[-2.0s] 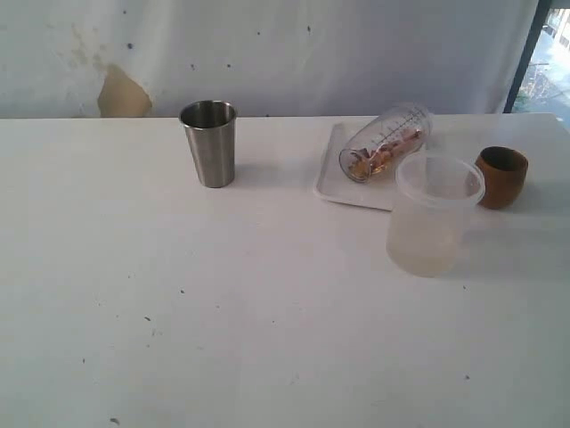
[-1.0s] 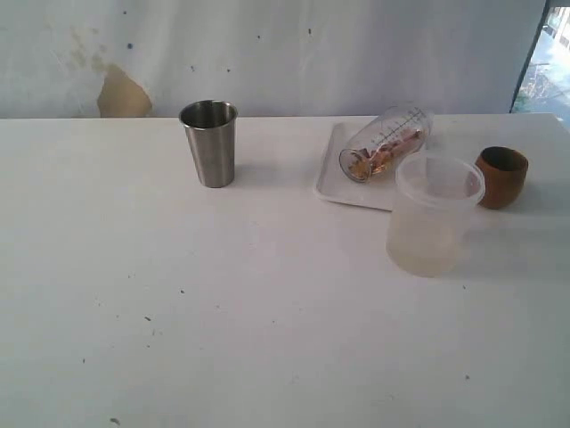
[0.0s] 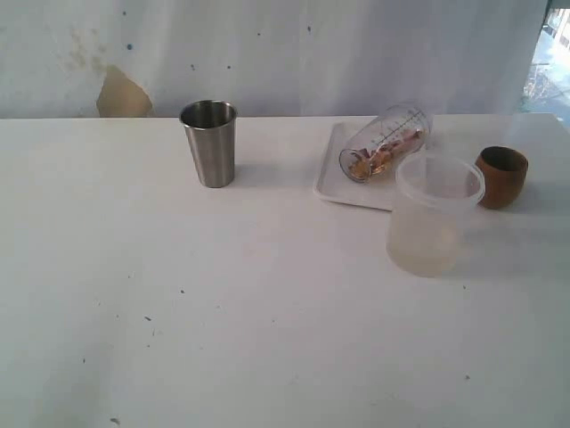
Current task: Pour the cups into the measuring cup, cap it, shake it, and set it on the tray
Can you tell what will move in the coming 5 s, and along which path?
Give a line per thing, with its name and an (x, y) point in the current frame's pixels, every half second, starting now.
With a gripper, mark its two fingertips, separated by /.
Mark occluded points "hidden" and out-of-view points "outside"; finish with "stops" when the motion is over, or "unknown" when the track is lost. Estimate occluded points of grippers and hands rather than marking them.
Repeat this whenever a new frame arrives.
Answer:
translucent plastic container: (433, 214) (433, 214) (433, 214) (433, 214) (433, 214) (433, 214) (433, 214) (433, 214) (433, 214) (431, 213) (406, 219)
robot's right gripper: outside outside outside outside outside outside (471, 154)/(517, 149) (452, 179)/(485, 177) (446, 192)/(475, 192) (455, 202)/(461, 202) (427, 210)/(433, 210)

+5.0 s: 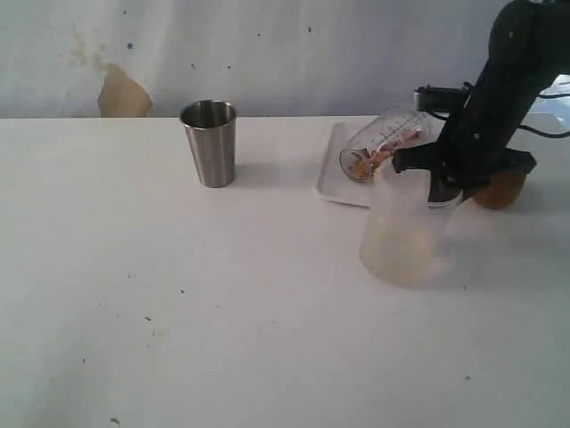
translucent plastic container: (411, 220) (334, 210) (265, 230) (259, 233) (263, 236) stops
robot's right gripper: (429, 210)/(436, 210) (349, 185)/(355, 185) (279, 216)/(285, 215) (277, 214)/(291, 209) (260, 195)/(300, 182) (373, 77)/(424, 74) (384, 108)/(419, 129) (367, 101)/(423, 132) (364, 123)/(416, 156) (364, 137)/(411, 172) (370, 143)/(412, 169)

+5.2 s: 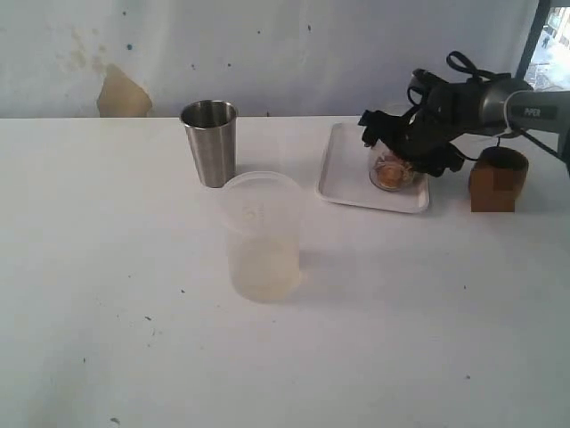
clear capped measuring shaker: (394, 150) (361, 55) (366, 78) (359, 108) (377, 81) (385, 58) (381, 58) (377, 62) (372, 65) (360, 70) (333, 83)
robot's left gripper: outside outside outside outside outside outside outside outside outside (266, 14)/(266, 14) (263, 34)/(263, 34)
robot's right gripper: (369, 144)/(414, 165) (337, 70)/(389, 78) (333, 120)/(384, 104) (352, 153)/(392, 133) (353, 123)/(393, 102) (361, 102)/(403, 77) (358, 106)/(399, 80) (355, 112)/(394, 84) (353, 114)/(392, 86) (350, 117)/(388, 87) (322, 136)/(358, 101)

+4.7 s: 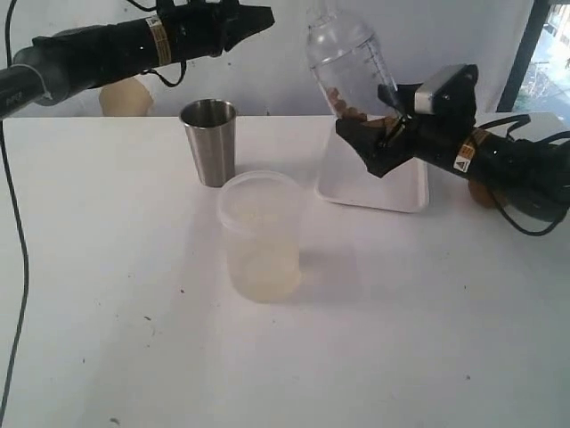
clear capped measuring shaker: (353, 73) (326, 87) (329, 89) (328, 86) (329, 89) (339, 82) (347, 74) (360, 82) (377, 108) (390, 128) (392, 129)
robot's left gripper: (275, 16)/(275, 16) (248, 60)/(248, 60) (277, 48)/(277, 48) (273, 43)/(273, 43) (298, 35)/(298, 35) (302, 36)/(302, 36) (301, 36)/(301, 36) (303, 40)/(303, 40) (303, 53)/(303, 53) (303, 54)/(303, 54) (303, 61)/(303, 61)
robot's right gripper: (337, 126)/(374, 94) (307, 144)/(341, 106) (317, 146)/(354, 114) (312, 134)/(349, 100) (316, 144)/(352, 110) (308, 145)/(344, 111) (302, 127)/(340, 104) (354, 97)/(396, 83) (356, 157)/(396, 143) (358, 156)/(399, 143) (359, 138)/(409, 123)

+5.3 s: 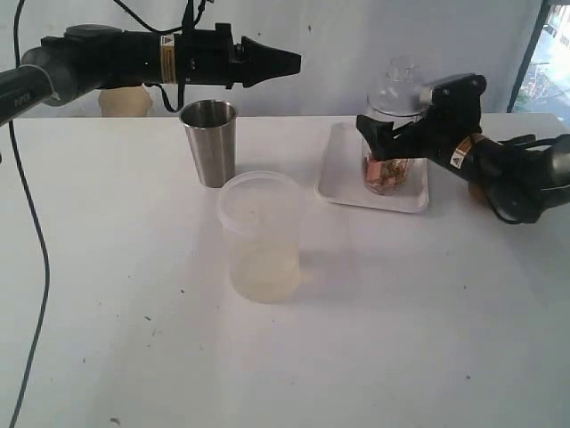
robot's left gripper: (303, 62)/(303, 62) (302, 62)/(302, 62) (287, 58)/(287, 58) (204, 2)/(204, 2) outside outside outside outside outside outside outside
robot's right gripper: (359, 121)/(411, 102) (365, 85)/(421, 67) outside outside outside outside outside outside stops

